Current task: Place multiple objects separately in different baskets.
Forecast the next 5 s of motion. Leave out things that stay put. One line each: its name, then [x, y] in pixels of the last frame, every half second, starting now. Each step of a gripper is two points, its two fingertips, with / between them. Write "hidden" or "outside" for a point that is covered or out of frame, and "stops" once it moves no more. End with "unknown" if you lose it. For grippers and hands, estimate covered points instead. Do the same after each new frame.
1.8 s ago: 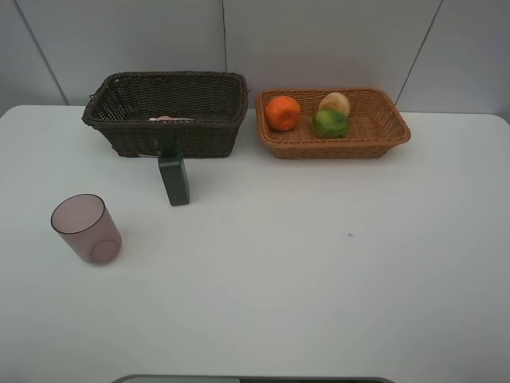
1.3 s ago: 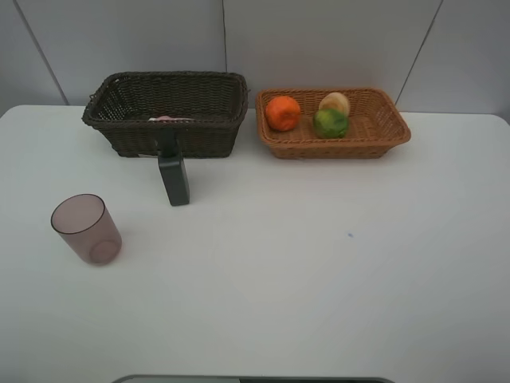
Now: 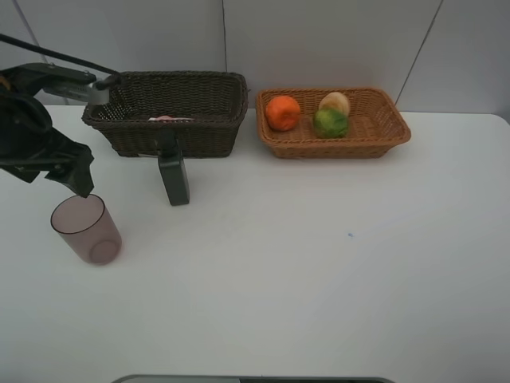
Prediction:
translucent pink cup: [86, 228] [87, 228] [88, 226] [89, 221] [88, 210] [84, 197] [85, 157] [113, 104] [128, 86] [131, 100] [139, 99]
black robot gripper: [30, 182]/[86, 197] [54, 202]/[91, 214] [73, 216]/[93, 224] [82, 218]/[92, 224] [84, 210]/[89, 216] [80, 197]/[86, 203] [79, 158]/[86, 163] [100, 107]/[109, 102] [112, 89]/[122, 81] [116, 100]/[126, 93] [108, 86]/[134, 85]

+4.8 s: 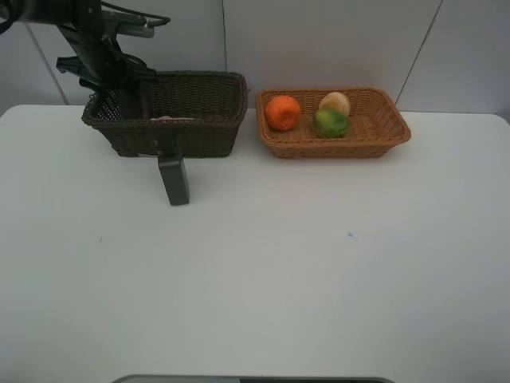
translucent pink cup: [132, 101] [145, 96] [156, 102] [157, 102] hidden hidden hidden hidden hidden hidden [157, 102]
dark green bottle: [173, 169] [173, 169] [173, 169] [173, 169] [173, 169] [173, 169] [172, 169] [171, 169] [170, 164] [160, 126] [175, 69]
black robot gripper: [118, 101]/[127, 94] [97, 69]/[142, 74] [127, 76]/[174, 79] [131, 115]/[188, 114] [140, 147]/[194, 142] [147, 168]/[195, 162] [154, 172]/[189, 169] [159, 171]/[184, 169] [157, 165]/[183, 163] [145, 124]/[176, 123] [159, 67]/[189, 68]

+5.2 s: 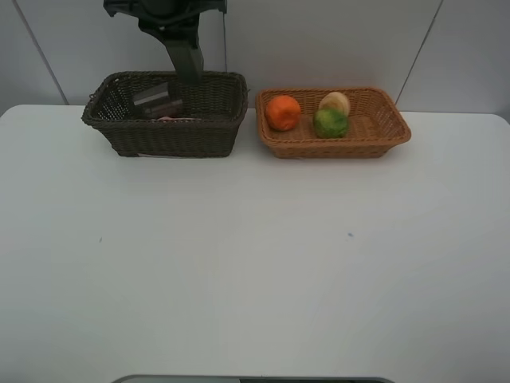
dark green bottle: [182, 45] [208, 75] [215, 96] stops
black robot gripper: [167, 45]/[196, 46] [196, 75]/[219, 77] [203, 96]/[225, 99] [197, 86]/[229, 88] [172, 57]/[218, 59] [99, 22]/[156, 25] outside outside outside outside outside

